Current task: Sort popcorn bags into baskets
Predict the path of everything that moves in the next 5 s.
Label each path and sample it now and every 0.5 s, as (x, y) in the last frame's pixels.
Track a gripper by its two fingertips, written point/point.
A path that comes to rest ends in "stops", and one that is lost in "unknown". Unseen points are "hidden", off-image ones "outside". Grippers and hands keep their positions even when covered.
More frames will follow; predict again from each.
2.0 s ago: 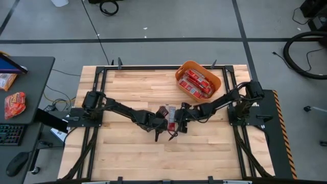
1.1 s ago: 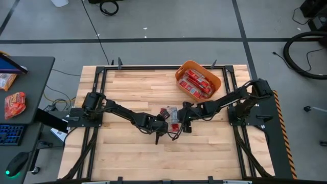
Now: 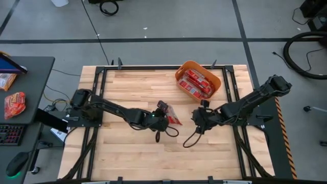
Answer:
red popcorn bag: (171, 116) (176, 105) (181, 95) (187, 81) (193, 78) (195, 80) stops
robot's left gripper: (167, 112)/(167, 112) (170, 106)/(170, 106) (177, 91)/(177, 91) (182, 77)/(182, 77) (189, 72)/(189, 72) (190, 77)/(190, 78) (186, 88)/(185, 91) (177, 103)/(176, 106) (167, 109)/(166, 112) (152, 110)/(153, 113) (139, 106)/(140, 108)
robot's right gripper: (191, 119)/(192, 113) (195, 123)/(196, 118) (195, 129)/(197, 124) (194, 130)/(196, 125) (195, 136)/(196, 131) (196, 137)/(197, 131) (199, 130)/(200, 125) (200, 124)/(202, 121) (201, 116)/(202, 116) (205, 110)/(205, 110) (208, 106)/(208, 106)

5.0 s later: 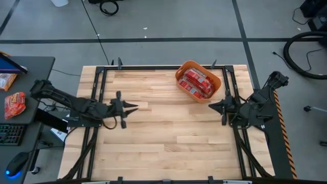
robot's left gripper: (139, 106)/(140, 108) (126, 100)/(127, 103) (125, 105)/(125, 108) (126, 111)/(125, 111) stops
robot's right gripper: (208, 106)/(208, 106) (213, 100)/(213, 100) (215, 93)/(215, 92) (210, 97)/(210, 97) (211, 94)/(211, 94) stops

